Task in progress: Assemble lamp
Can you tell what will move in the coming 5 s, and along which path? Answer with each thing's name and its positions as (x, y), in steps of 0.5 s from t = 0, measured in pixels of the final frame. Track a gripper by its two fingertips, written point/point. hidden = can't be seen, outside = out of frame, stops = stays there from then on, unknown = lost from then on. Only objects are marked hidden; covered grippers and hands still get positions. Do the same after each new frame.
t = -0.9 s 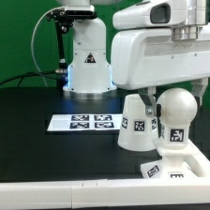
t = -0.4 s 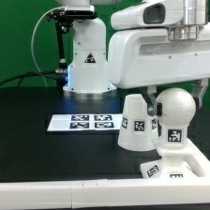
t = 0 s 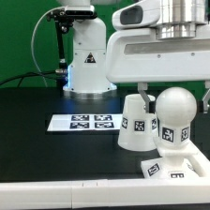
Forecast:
white lamp bulb: (176, 116) (172, 115) (176, 116) (173, 116) (171, 116) stops
white lamp base: (174, 165) (173, 165) (173, 165) (170, 165) stops
gripper: (157, 113)/(197, 112) (155, 113)/(193, 113) (169, 115)/(191, 117) (174, 114)/(186, 117) (173, 102)/(195, 105) (172, 86)/(197, 87) (165, 74)/(200, 72) (162, 75)/(205, 71) (149, 88)/(184, 88) (146, 93)/(180, 93) (147, 116)/(175, 117)

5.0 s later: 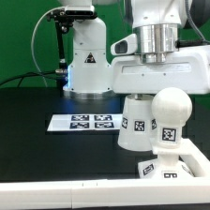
white lamp shade: (139, 123) (144, 122) (143, 103) (149, 84) (155, 64) (161, 51) (167, 48) (171, 69) (172, 89) (171, 106) (171, 124)
gripper: (147, 116)/(175, 117) (157, 117)/(163, 117) (157, 90)/(158, 90) (164, 55)/(166, 54) (169, 43)/(172, 43) (177, 39)/(179, 39) (186, 34)/(189, 34) (193, 47)/(196, 47) (195, 62)/(198, 62) (189, 74)/(192, 74) (175, 76)/(206, 73)

